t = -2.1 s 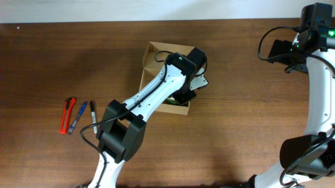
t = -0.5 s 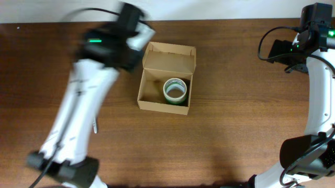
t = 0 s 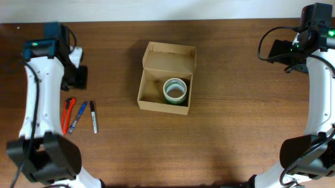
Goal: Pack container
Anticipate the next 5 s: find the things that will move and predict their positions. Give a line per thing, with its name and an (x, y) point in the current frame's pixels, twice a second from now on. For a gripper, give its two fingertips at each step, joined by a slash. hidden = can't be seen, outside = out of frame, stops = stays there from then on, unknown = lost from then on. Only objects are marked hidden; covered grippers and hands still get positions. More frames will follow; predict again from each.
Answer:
orange utility knife: (68, 115) (68, 115) (68, 115) (68, 115) (68, 115) (67, 110) (67, 85) (124, 64) (159, 81) (160, 93) (160, 92)
robot's left gripper: (71, 88)/(86, 88) (63, 109)/(77, 107) (56, 111)/(70, 108) (58, 114)/(73, 112) (61, 120)/(76, 117) (66, 118)/(71, 117) (66, 92)/(67, 91) (122, 57)/(124, 58) (167, 79)/(168, 82) (156, 93)/(157, 95) (157, 90)/(157, 93)

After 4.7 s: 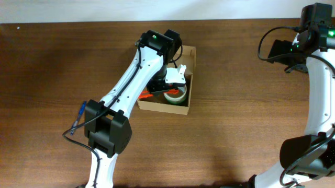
orange utility knife: (159, 93) (160, 91) (163, 89) (165, 89) (164, 96) (163, 100) hidden hidden hidden hidden hidden
robot's left gripper: (156, 91)/(157, 93) (157, 90)/(157, 92) (160, 85)/(160, 87) (165, 86)/(164, 88) (162, 97)/(162, 100) (162, 98)/(162, 100) (164, 91)/(163, 103) (165, 57)/(166, 62) (77, 53)/(84, 56) (73, 101)/(86, 103) (76, 109)/(88, 112)

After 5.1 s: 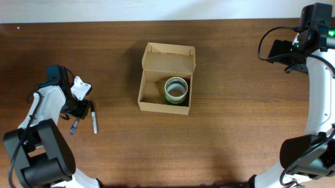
blue pen: (79, 118) (79, 118) (79, 118) (78, 112) (75, 96) (73, 79) (112, 51) (169, 84) (169, 90) (167, 97) (166, 100)
robot's left gripper: (75, 110)/(87, 114) (69, 117)/(79, 119) (70, 117)/(79, 119) (73, 119)/(82, 120) (80, 117)/(80, 117) (82, 93)/(82, 93) (111, 49)/(111, 49) (162, 85)/(162, 86) (163, 88)/(163, 89) (164, 98)/(164, 98) (166, 101)/(166, 101)

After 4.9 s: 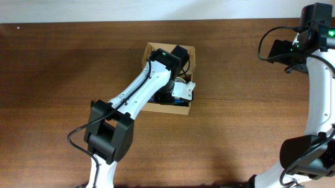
blue pen: (166, 100) hidden hidden (163, 108) stops
white marker with black cap: (94, 117) (94, 117) hidden hidden (94, 117) (94, 117) (94, 117) (94, 117) (93, 111) (90, 87) hidden
robot's left gripper: (166, 101)/(166, 101) (164, 103)/(164, 105) (161, 94)/(162, 105) (109, 56)/(121, 68) (84, 103)/(96, 106) (88, 107)/(99, 108) (86, 116)/(97, 116) (92, 123)/(101, 123) (96, 120)/(96, 120) (92, 79)/(92, 80) (151, 83)/(151, 83)

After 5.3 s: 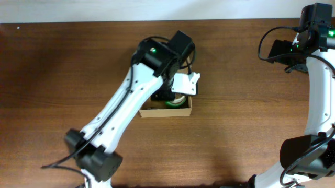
robot's left gripper: (164, 92)/(164, 93) (163, 100)/(163, 100) (158, 108)/(158, 108) (158, 106)/(158, 112) (159, 96)/(160, 105) (140, 56)/(141, 57) (80, 41)/(80, 41) (114, 65)/(114, 65) (128, 68)/(128, 68) (132, 68)/(132, 68) (141, 70)/(141, 70)
robot's right gripper: (273, 58)/(303, 67) (273, 58)/(303, 67) (273, 58)/(303, 67) (273, 58)/(303, 67) (273, 58)/(303, 67) (273, 58)/(303, 67) (271, 54)/(299, 63) (248, 62)/(248, 62) (207, 71)/(207, 71) (197, 67)/(197, 67) (186, 70)/(186, 70)

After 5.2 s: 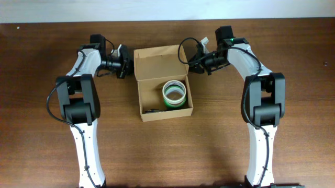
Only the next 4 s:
cardboard box with hinged lid: (163, 83) (162, 84) (161, 84) (164, 95) (165, 98) stops
robot's left gripper: (144, 66)/(144, 66) (143, 48)/(143, 48) (148, 52)/(148, 52) (155, 72)/(155, 72) (150, 78)/(150, 78) (137, 100)/(137, 100) (135, 93)/(135, 93) (136, 85)/(136, 85) (139, 94)/(139, 94)
robot's right gripper: (183, 68)/(183, 68) (180, 61)/(180, 61) (181, 53)/(181, 53) (185, 57)/(185, 57) (191, 68)/(191, 68) (183, 75)/(183, 75) (191, 79)/(191, 79) (201, 86)/(201, 86) (196, 91)/(196, 91)

